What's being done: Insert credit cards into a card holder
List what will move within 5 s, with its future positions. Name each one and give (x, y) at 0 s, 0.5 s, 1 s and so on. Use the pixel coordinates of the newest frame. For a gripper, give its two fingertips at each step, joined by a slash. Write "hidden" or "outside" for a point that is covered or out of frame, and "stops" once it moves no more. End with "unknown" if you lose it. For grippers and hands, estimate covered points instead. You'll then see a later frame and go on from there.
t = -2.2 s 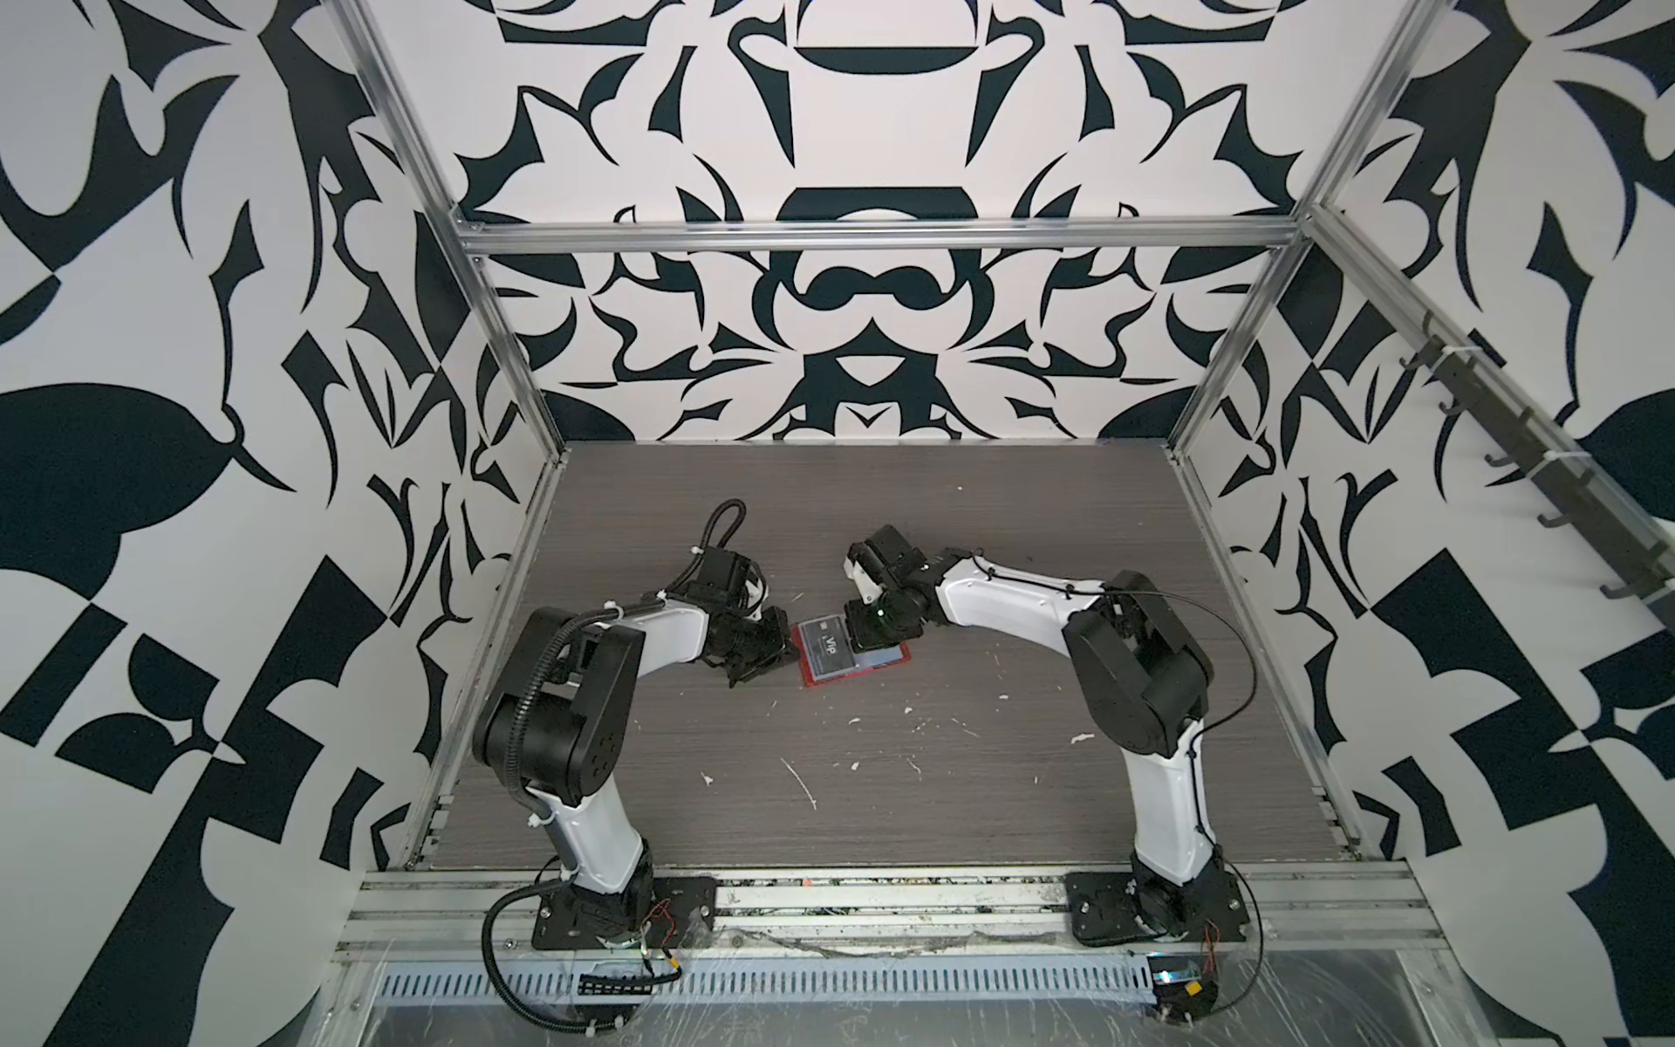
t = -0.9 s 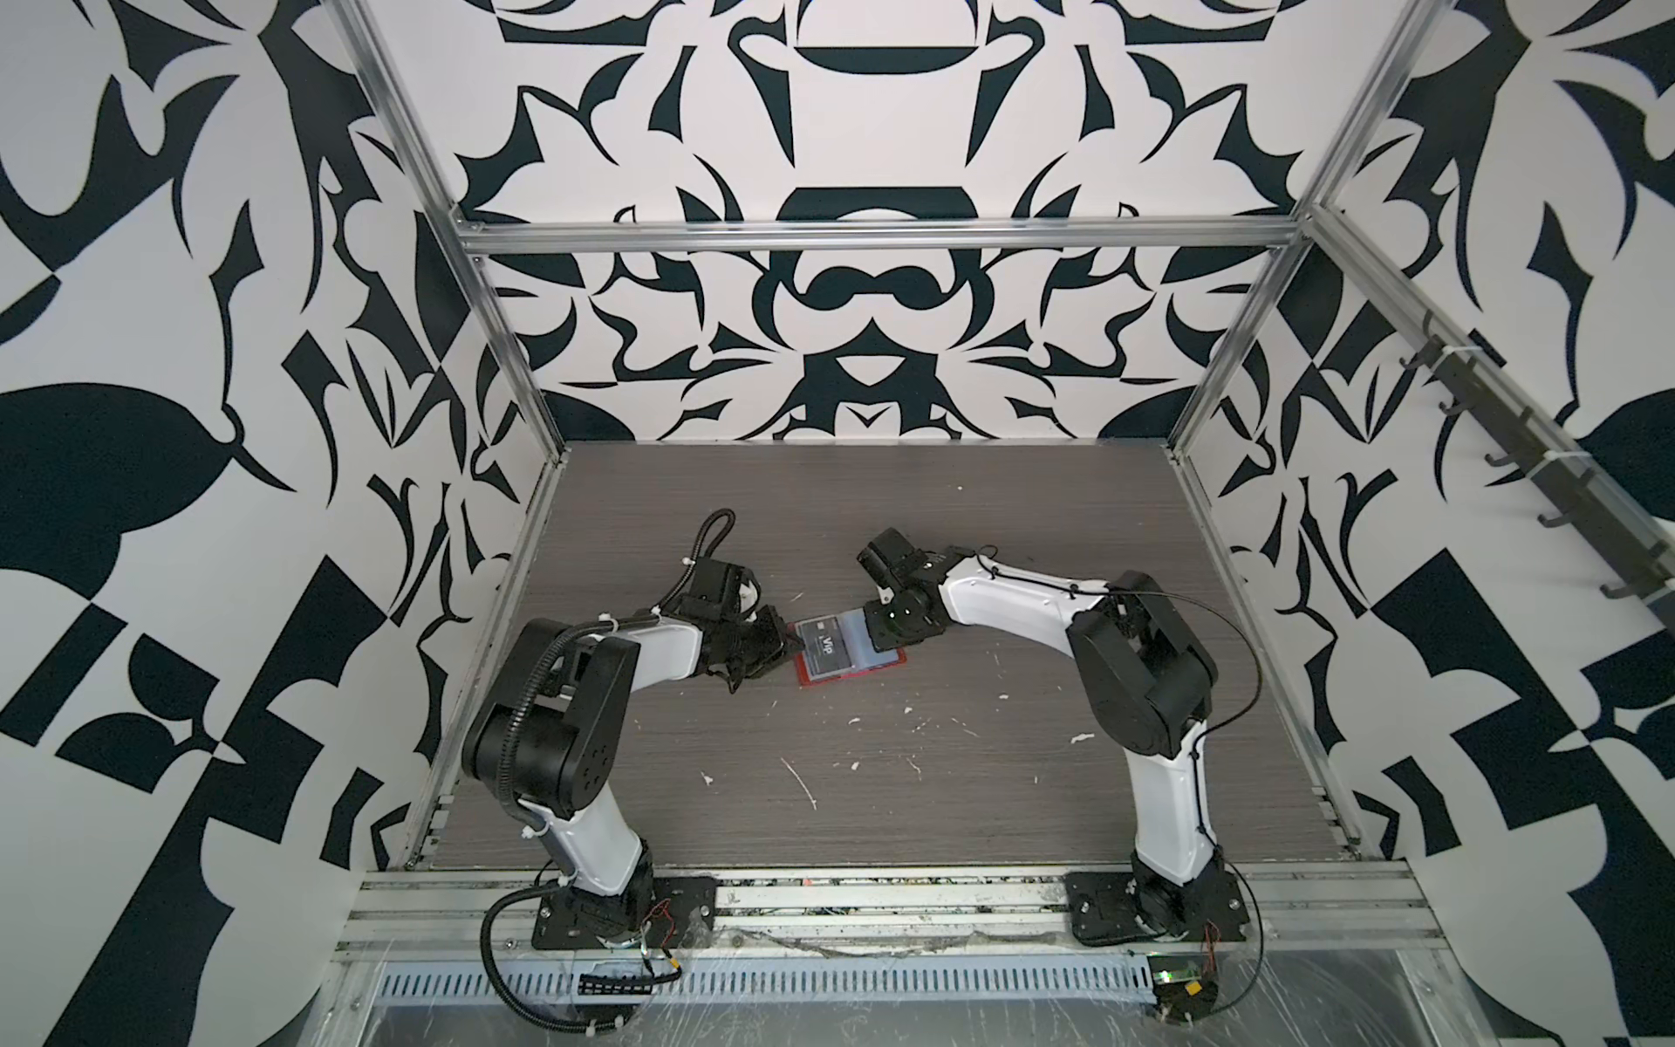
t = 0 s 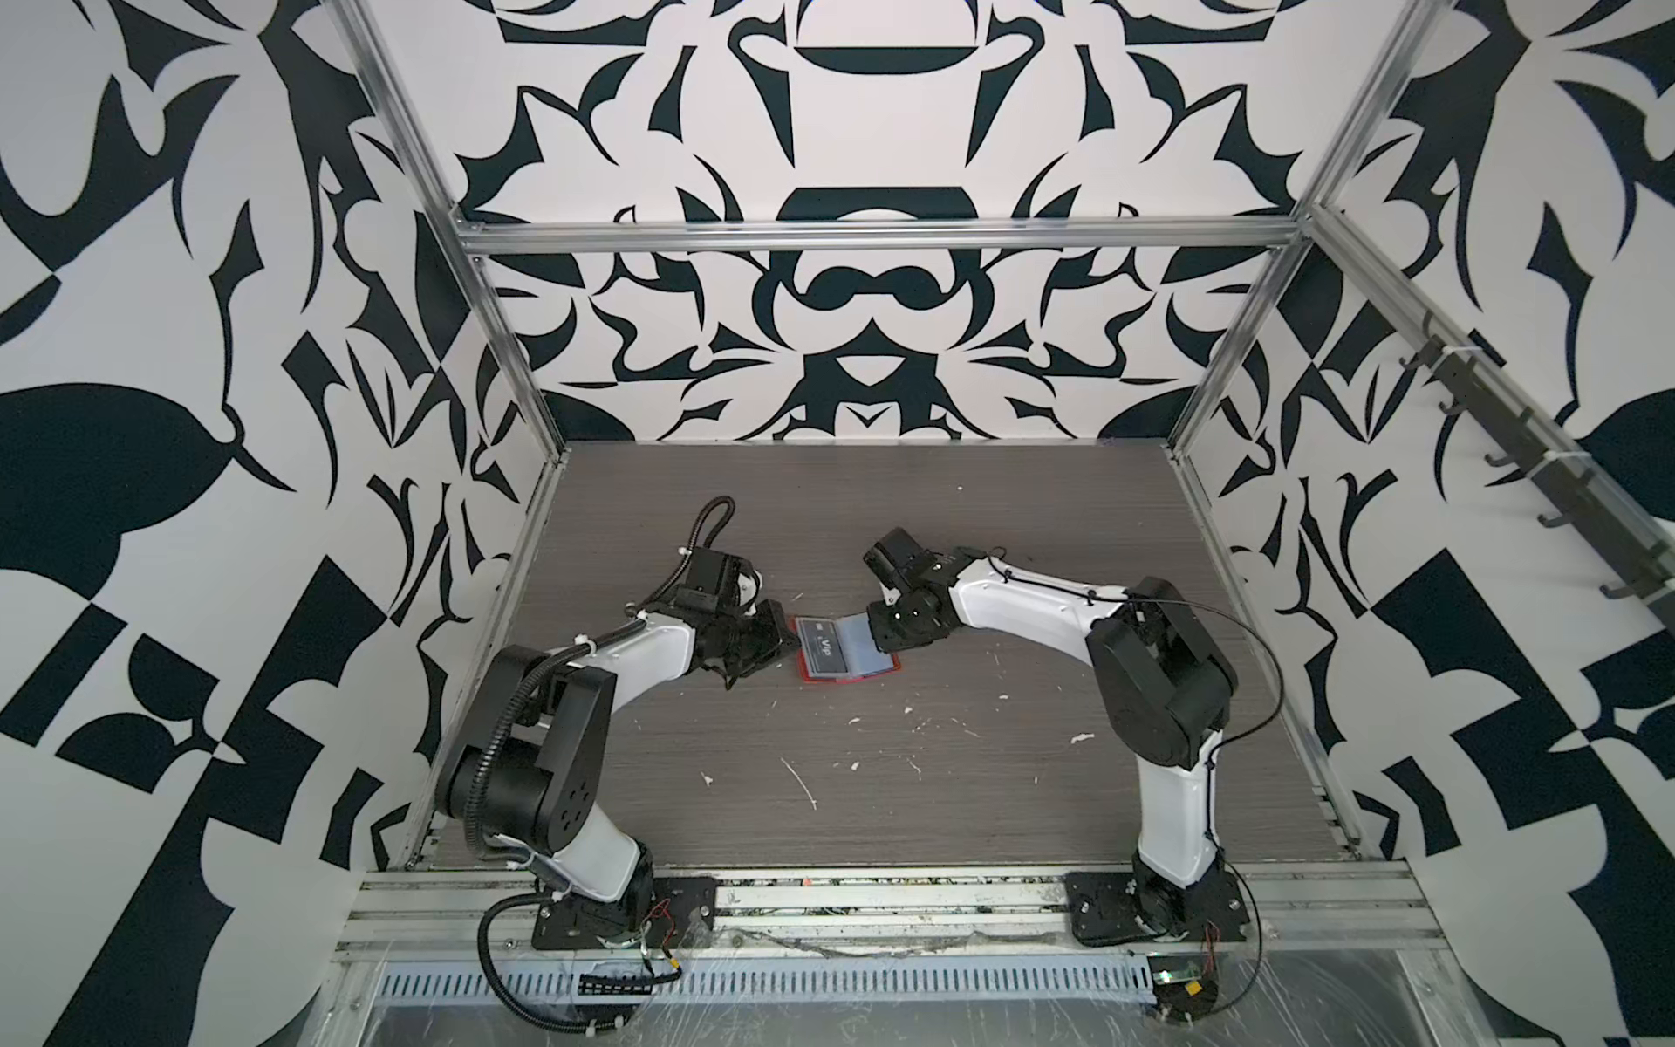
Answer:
robot's left gripper: (796, 645)/(798, 644) (786, 651)/(787, 650) (783, 648)/(785, 647) (790, 638)/(792, 637) (816, 647)/(839, 643) (833, 647)/(857, 641) (830, 650)/(859, 642) (800, 639)/(830, 630) (797, 668)/(823, 660) stops
robot's right gripper: (885, 638)/(896, 635) (879, 625)/(902, 620) (881, 639)/(897, 636) (886, 650)/(886, 650) (881, 651)/(881, 651) (878, 650)/(878, 650) (878, 650)/(879, 650) (878, 650)/(879, 650) (878, 650)/(878, 650) (857, 645)/(858, 645) (838, 647)/(838, 647)

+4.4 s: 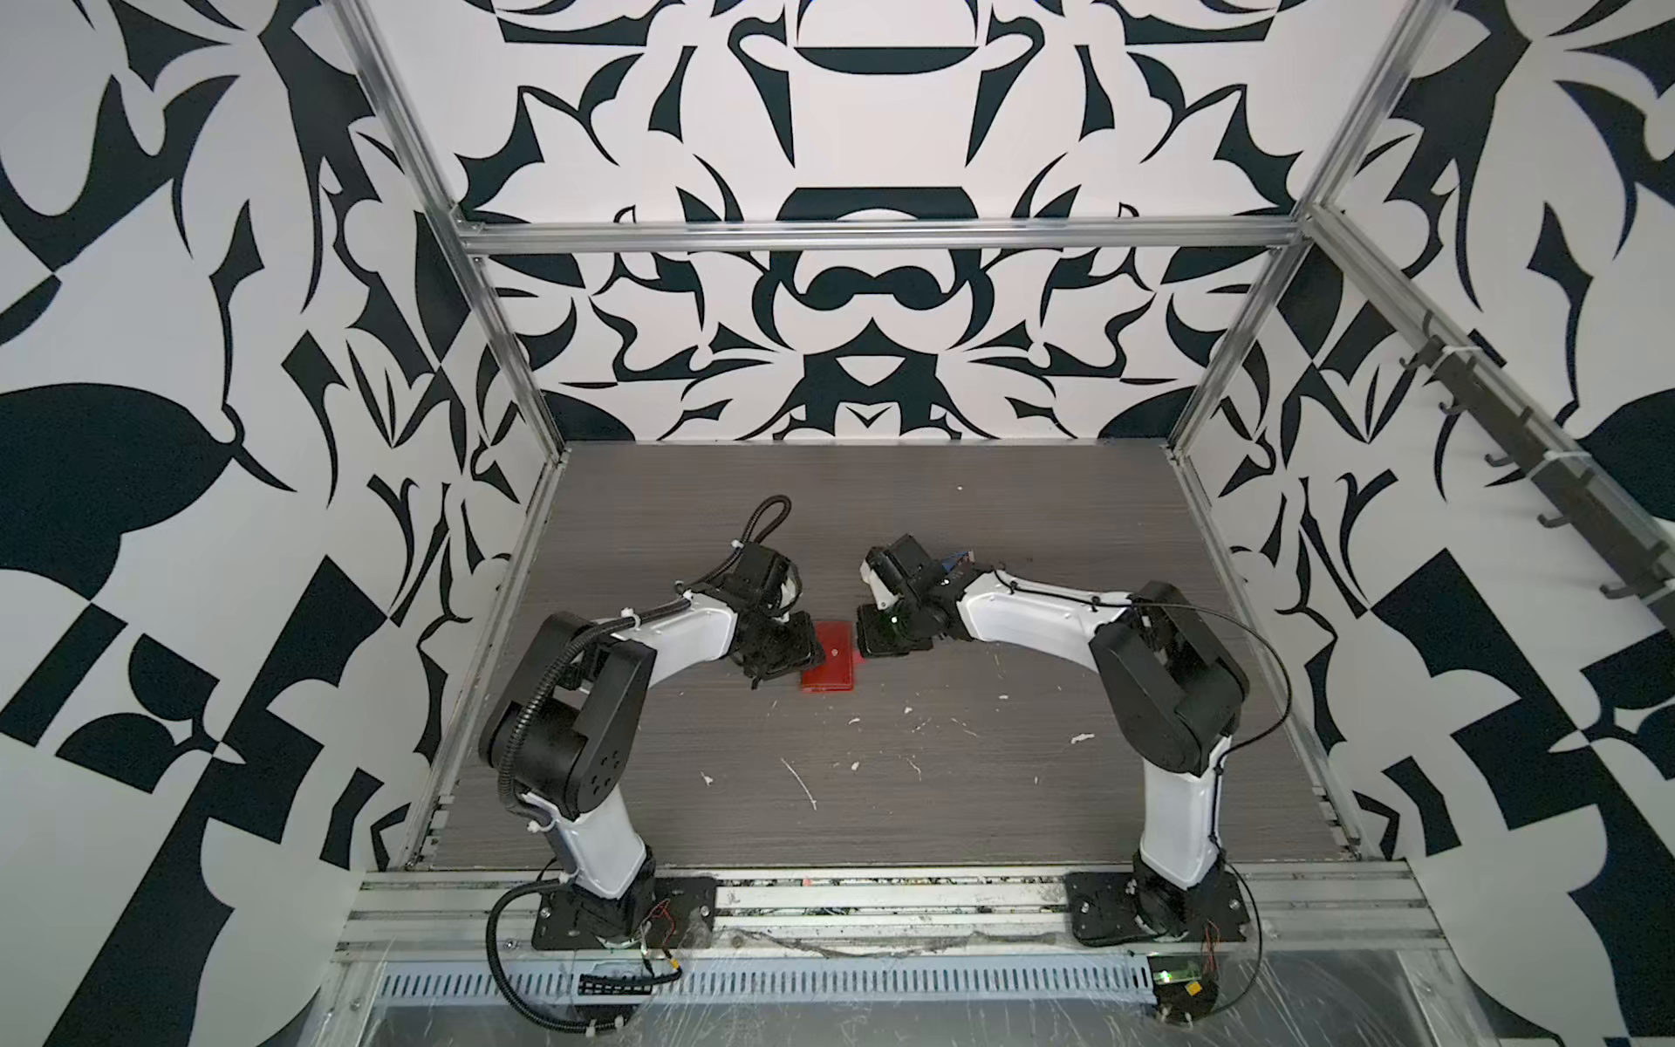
robot's left gripper: (801, 666)/(823, 659) (802, 665)/(824, 658) (794, 664)/(817, 657) (805, 646)/(824, 640) (823, 653)/(833, 648) stops
robot's right gripper: (862, 645)/(862, 645) (839, 645)/(839, 645) (824, 645)/(840, 647) (834, 647)/(838, 648) stops

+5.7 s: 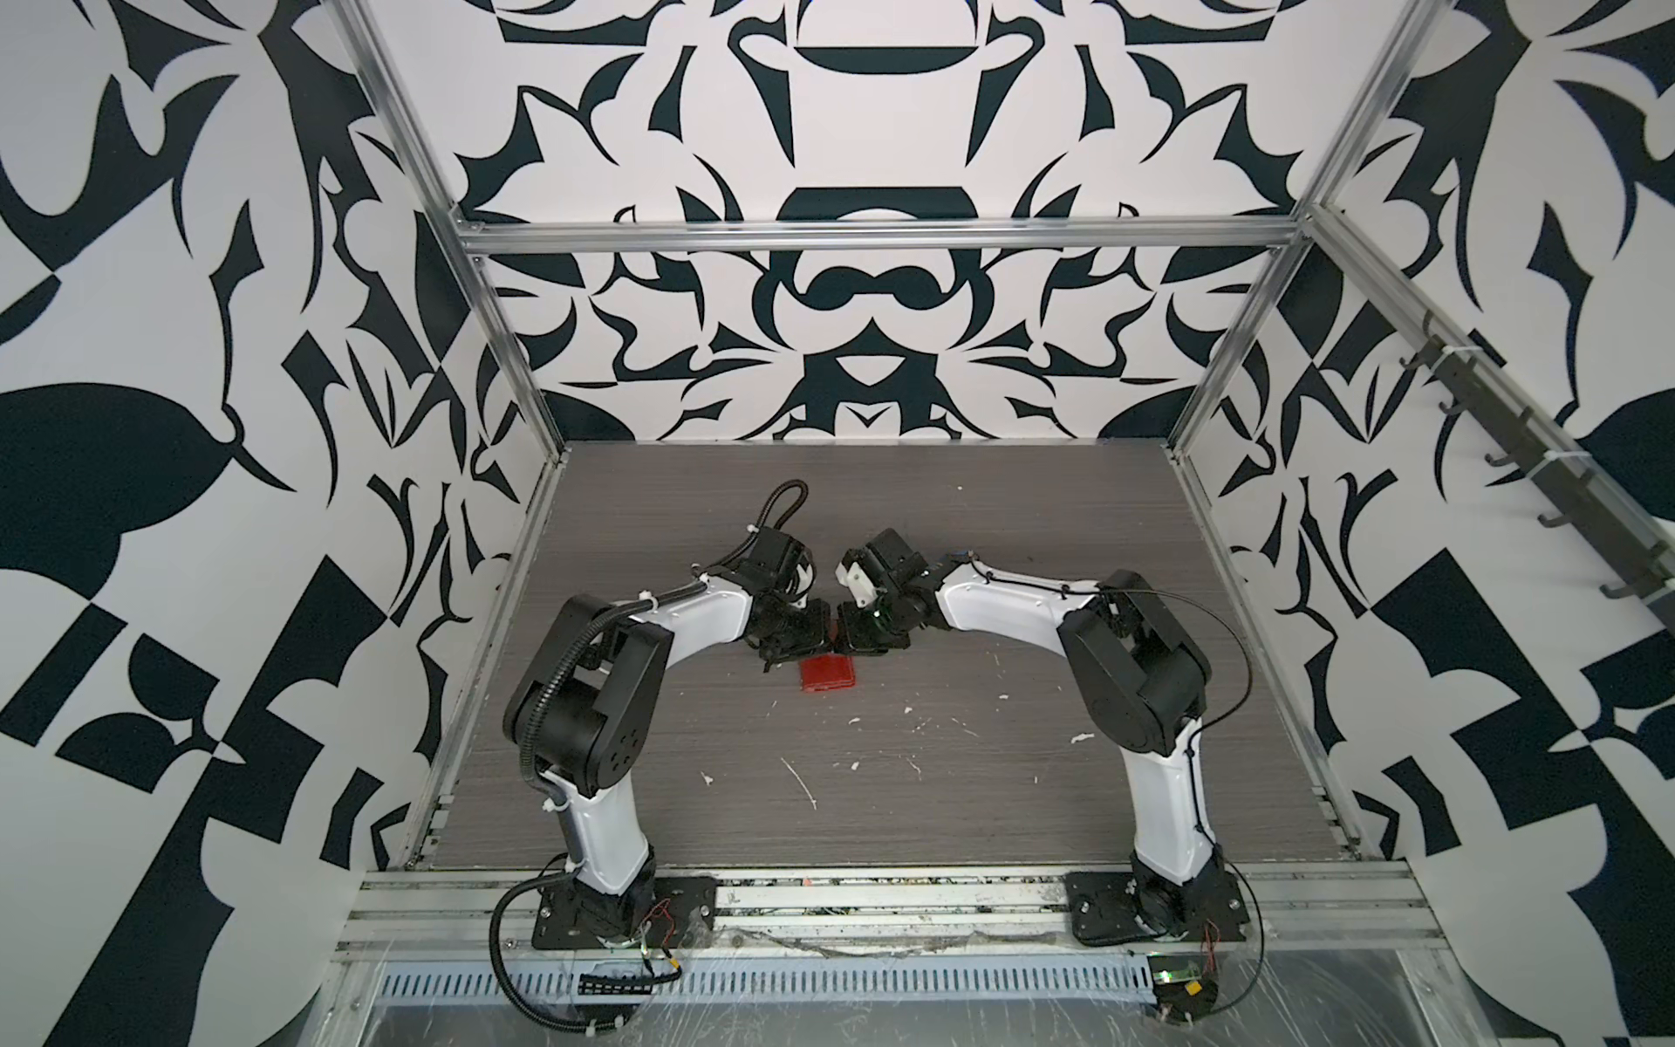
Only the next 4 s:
robot's left gripper: (828, 651)/(829, 651) (818, 650)/(838, 646) (791, 615)/(834, 610) (697, 575)/(758, 571) (610, 566)/(674, 556) (564, 587)/(631, 570) (585, 608)/(649, 590) (606, 603)/(669, 591) (605, 603)/(668, 590)
robot's right gripper: (838, 650)/(840, 650) (844, 650)/(856, 649) (874, 630)/(897, 625) (976, 582)/(1005, 577) (1091, 569)/(1127, 569) (1126, 592)/(1168, 597) (1115, 605)/(1158, 612) (1088, 610)/(1131, 615) (1067, 596)/(1130, 603)

